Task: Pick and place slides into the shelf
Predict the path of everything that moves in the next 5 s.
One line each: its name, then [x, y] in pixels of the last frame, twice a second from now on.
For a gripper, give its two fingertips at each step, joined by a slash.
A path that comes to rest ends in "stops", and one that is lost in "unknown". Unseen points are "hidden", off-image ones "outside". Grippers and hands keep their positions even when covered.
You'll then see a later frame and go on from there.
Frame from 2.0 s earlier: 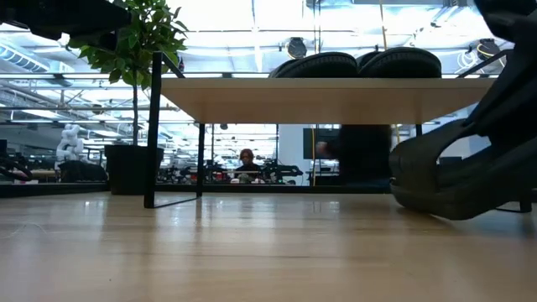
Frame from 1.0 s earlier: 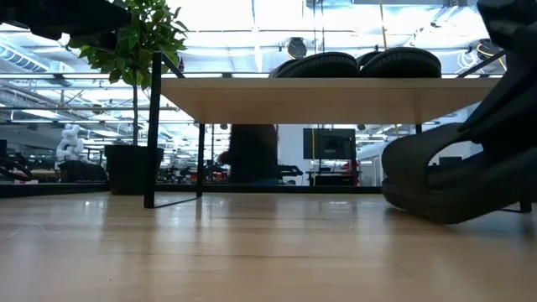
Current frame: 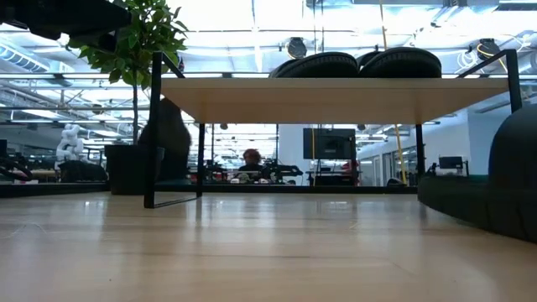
black slide sandal: [516, 180] [516, 180] [516, 180] [516, 180] [516, 180] [503, 159] [493, 145] [491, 148] [486, 173] [470, 188] [469, 188]
robot's left gripper: outside [145, 5]/[143, 3] [141, 20]/[139, 18] stops
robot's right gripper: outside outside outside outside outside outside outside outside [510, 139]/[508, 140] [452, 152]/[450, 153] [487, 135]/[460, 149]

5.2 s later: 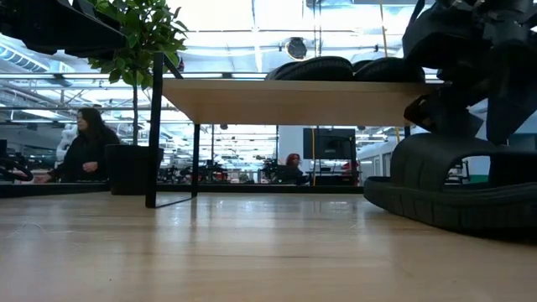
black slide sandal: [468, 188] [468, 184] [468, 186] [468, 186] [468, 186] [468, 186] [468, 186] [468, 186] [458, 175] [447, 164] [436, 153]
robot's right gripper: [486, 132]/[450, 149] [491, 73]/[442, 98] [513, 55]/[457, 87] outside outside/[535, 3] [510, 35]/[474, 34] outside/[487, 94] [526, 156]/[480, 118] [463, 170]/[441, 138] [432, 132]/[432, 131] [416, 125]/[416, 125]

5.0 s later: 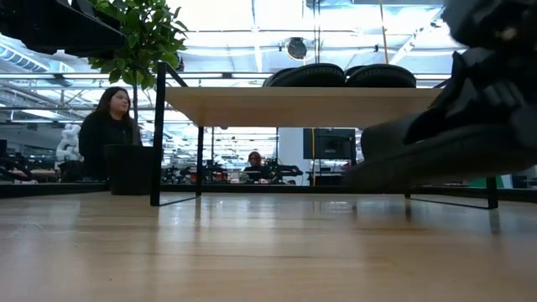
black slide sandal: [436, 153] [436, 155] [430, 167] [425, 178] [426, 181] [429, 182] stops
robot's left gripper: [140, 18]/[138, 17] [140, 19]/[138, 18] [140, 18]/[138, 18] [141, 18]/[138, 18] [141, 18]/[139, 17] [141, 17]/[139, 16] [141, 17]/[139, 16] [141, 17]/[139, 16] [141, 16]/[139, 15] [143, 11]/[141, 10] [144, 6]/[141, 5]
robot's right gripper: [416, 125]/[416, 125] [419, 129]/[419, 129] [414, 141]/[414, 141] [413, 157]/[413, 156] [414, 163]/[413, 155] [424, 169]/[420, 150] [441, 174]/[431, 148] [503, 129]/[472, 100] outside outside outside

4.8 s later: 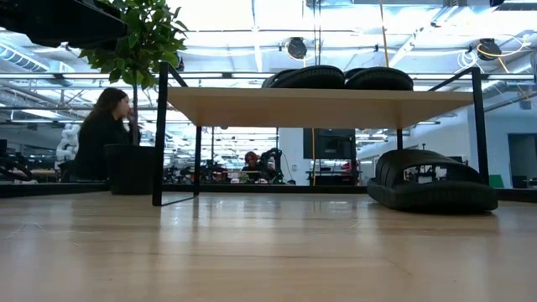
robot's left gripper: [143, 7]/[141, 6] outside outside outside [165, 34]/[165, 34] [172, 67]/[172, 67] [177, 67]/[177, 67] [180, 67]/[180, 66] [167, 47]/[167, 47] outside outside
robot's right gripper: outside outside outside [445, 53]/[445, 53] [446, 77]/[446, 77] [444, 84]/[444, 84] [444, 81]/[444, 81] [441, 59]/[441, 59] [442, 31]/[442, 31] [454, 12]/[454, 12] [453, 21]/[453, 21]

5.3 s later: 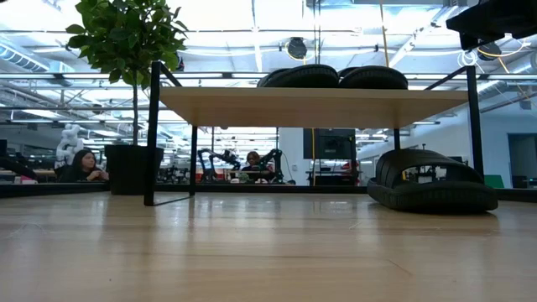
black slide sandal: hidden hidden hidden hidden hidden hidden hidden hidden [55, 35] [98, 102] [134, 183]
robot's left gripper: outside outside outside outside outside outside outside outside outside outside [234, 82]/[233, 81]
robot's right gripper: [452, 25]/[452, 25] [450, 30]/[450, 30] [450, 35]/[450, 35] [450, 35]/[450, 35] [448, 39]/[448, 39] outside outside stops

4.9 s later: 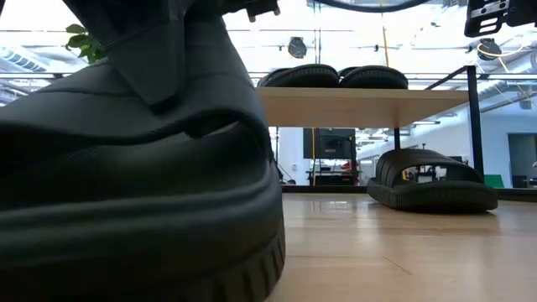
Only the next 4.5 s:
black slide sandal: [134, 180] [134, 191] [139, 194] [143, 197] [147, 200] [147, 200] [148, 199] [150, 198] [153, 192] [182, 157]
robot's left gripper: [232, 79]/[230, 76] [238, 115]/[236, 111] [264, 128]/[238, 72] [275, 106]/[239, 52] outside outside outside [254, 41]/[213, 107] [258, 92]/[233, 147] [258, 127]/[257, 130]

